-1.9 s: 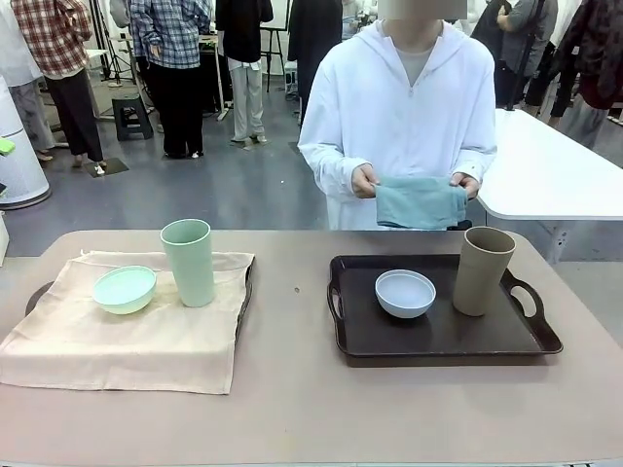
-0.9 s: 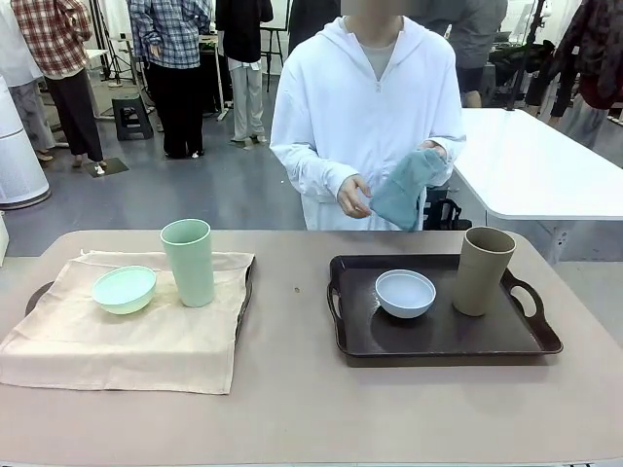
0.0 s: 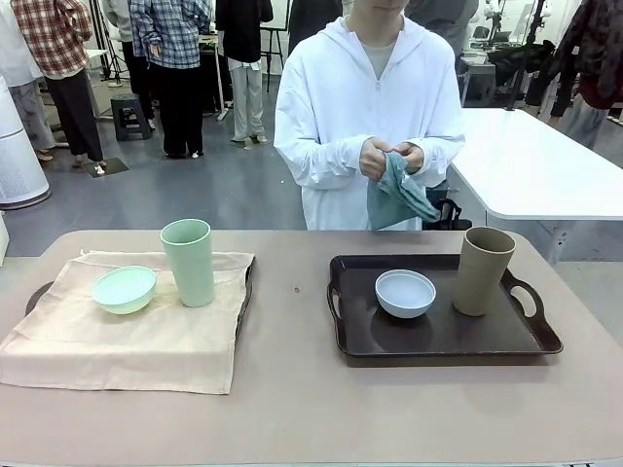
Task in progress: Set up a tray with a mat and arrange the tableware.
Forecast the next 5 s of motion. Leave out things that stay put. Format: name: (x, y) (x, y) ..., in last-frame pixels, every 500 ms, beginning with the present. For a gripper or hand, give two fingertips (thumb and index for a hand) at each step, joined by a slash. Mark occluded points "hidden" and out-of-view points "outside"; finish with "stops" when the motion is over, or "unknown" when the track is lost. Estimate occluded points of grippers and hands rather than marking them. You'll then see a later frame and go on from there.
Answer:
teal cloth mat: (398, 194) (397, 193) (396, 192) (400, 192) (402, 190) (396, 181) (392, 178) (388, 175) (391, 180) (393, 188) (394, 192)
hand on the left: (391, 149)/(386, 159) (386, 155)/(383, 165) (376, 159)/(375, 169) (351, 159)/(349, 168) (328, 155)/(327, 164) (337, 130)/(337, 138) (372, 103)/(373, 112) (396, 104)/(392, 113) (397, 117)/(393, 125) (395, 135)/(392, 143) (402, 135)/(398, 144)
hand on the right: (395, 149)/(404, 159) (398, 148)/(406, 157) (407, 148)/(415, 157) (441, 156)/(450, 162) (470, 164)/(480, 169) (463, 182)/(473, 186) (437, 201)/(445, 207) (420, 180)/(421, 188) (402, 127)/(397, 136) (412, 140)/(407, 147) (408, 140)/(410, 150)
robot's left gripper: outside (13, 142)/(8, 188) (137, 192)/(105, 213) (229, 263)/(185, 260) (230, 262)/(186, 260) (276, 276)/(232, 253) (332, 271)/(287, 252) (330, 271)/(285, 250) (363, 272)/(317, 256) (377, 271)/(330, 255) (383, 273)/(337, 258)
robot's right gripper: outside outside outside outside outside (612, 222)/(602, 229) (570, 176)/(559, 190) (572, 182)/(564, 195) (566, 214)/(582, 233) (565, 215)/(583, 236) (534, 214)/(552, 241)

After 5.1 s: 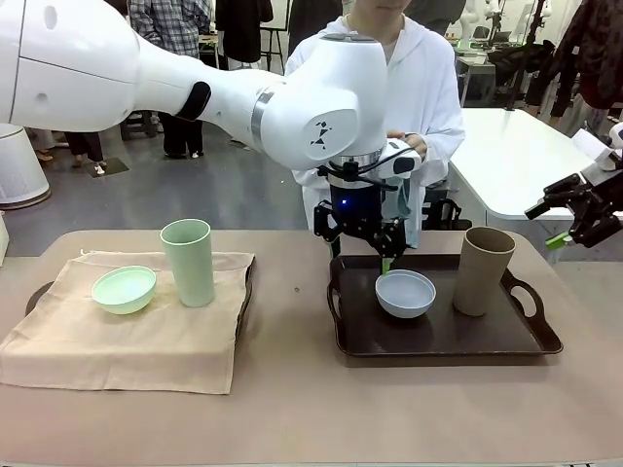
hand on the left: (404, 134)/(399, 144) (402, 141)/(398, 149) (393, 139)/(391, 147) (394, 126)/(391, 135) (391, 125)/(388, 133) (391, 123)/(388, 131) (394, 128)/(391, 137) (395, 132)/(392, 141) (395, 136)/(392, 144) (392, 140)/(389, 149) (384, 153)/(381, 161)
hand on the right: (407, 140)/(410, 150) (405, 140)/(407, 150) (407, 142)/(410, 150) (412, 126)/(409, 135) (398, 125)/(394, 135) (398, 121)/(394, 132) (403, 127)/(399, 137) (404, 131)/(404, 140) (406, 135)/(408, 143) (406, 141)/(409, 150) (407, 158)/(413, 167)
robot's left gripper: (383, 270)/(337, 256) (386, 266)/(340, 254) (391, 266)/(345, 255) (387, 267)/(341, 257) (378, 269)/(333, 260) (374, 268)/(331, 261) (381, 276)/(337, 269) (394, 287)/(349, 282) (399, 299)/(359, 296) (390, 291)/(375, 290) (382, 295)/(378, 294)
robot's right gripper: (531, 218)/(549, 247) (532, 231)/(550, 260) (522, 244)/(540, 272) (510, 252)/(524, 278) (498, 256)/(510, 282) (489, 261)/(503, 287) (483, 267)/(498, 293) (472, 267)/(484, 294) (466, 268)/(477, 294) stops

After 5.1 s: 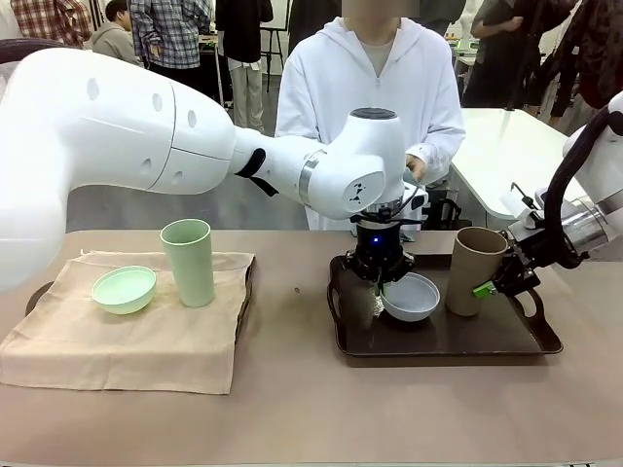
teal cloth mat: (394, 195) (391, 188) (390, 156) (393, 143) (409, 187) (441, 252) (448, 292) (450, 326) (447, 324) stops
pale blue bowl: (410, 297) (406, 298) (422, 252) (435, 218) stops
tall brown cup: (474, 270) (478, 270) (506, 213) (529, 167) (532, 156) stops
hand on the left: (382, 156)/(379, 163) (349, 156)/(347, 164) (323, 116)/(327, 123) (314, 97)/(324, 106) (326, 140)/(331, 150) (342, 234)/(348, 247) (348, 296)/(348, 307) (348, 319)/(335, 348) (336, 256)/(326, 271) (333, 243)/(325, 249) (324, 223)/(319, 230)
hand on the right: (408, 161)/(414, 171) (419, 152)/(426, 158) (463, 104)/(461, 113) (490, 83)/(481, 95) (504, 138)/(499, 150) (543, 232)/(550, 245) (572, 291)/(588, 300) (566, 321)/(574, 344) (503, 253)/(510, 267) (485, 246)/(497, 251) outside
robot's left gripper: (382, 294)/(379, 293) (378, 295)/(376, 295) (385, 262)/(383, 262) (402, 208)/(400, 208) stops
robot's right gripper: (463, 275)/(470, 292) (470, 272)/(478, 290) (487, 226)/(498, 250) (516, 162)/(532, 189) stops

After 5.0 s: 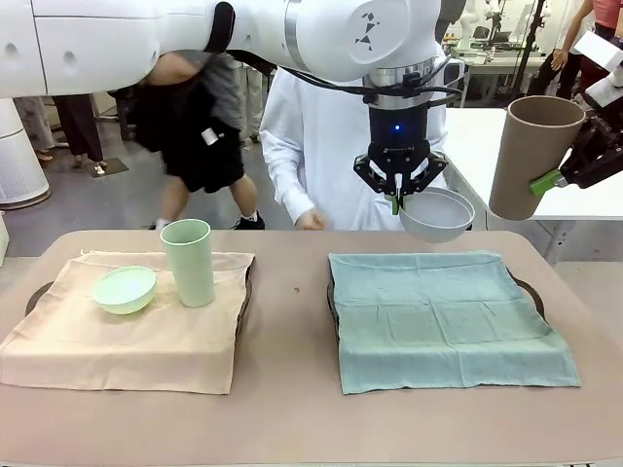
pale blue bowl: (436, 214) (416, 244) (401, 268) (403, 270) (399, 283) (394, 287) stops
tall brown cup: (532, 157) (517, 207) (505, 247) (504, 252) (495, 270) (491, 280) (494, 277) stops
robot's left gripper: (401, 211)/(398, 211) (375, 248)/(373, 248) (372, 266)/(370, 267) (376, 269)/(374, 269) (370, 282)/(368, 283) (372, 280)/(363, 280) (380, 280)/(359, 281) (392, 271)/(350, 273) (385, 260)/(338, 257) (366, 218)/(314, 206) (363, 211)/(310, 198)
robot's right gripper: (516, 162)/(533, 189) (508, 221)/(524, 246) (494, 248)/(509, 272) (493, 253)/(508, 277) (484, 270)/(498, 294) (482, 274)/(497, 299) (486, 269)/(501, 297) (517, 270)/(527, 296) (563, 244)/(563, 261) (597, 207)/(567, 216) (581, 182)/(542, 194)

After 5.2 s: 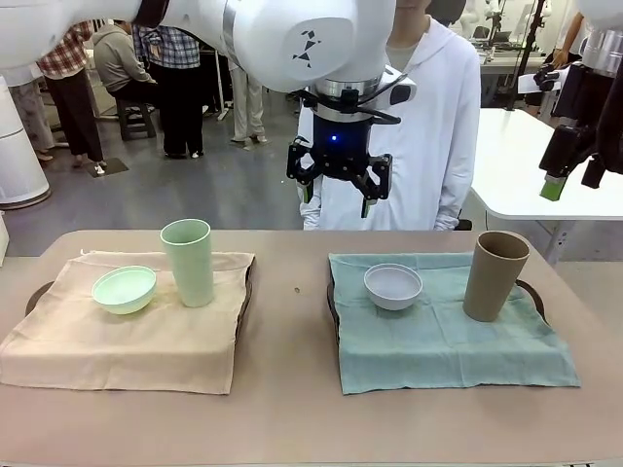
robot's left gripper: (363, 212)/(311, 200) (363, 211)/(310, 199) (363, 211)/(310, 199) (269, 170)/(219, 170) (119, 168)/(65, 167) (64, 180)/(6, 183) (30, 168)/outside outside outside outside outside
robot's right gripper: (590, 186)/(551, 197) (588, 186)/(550, 197) (589, 186)/(550, 197) outside/(619, 210) outside outside outside outside outside outside outside

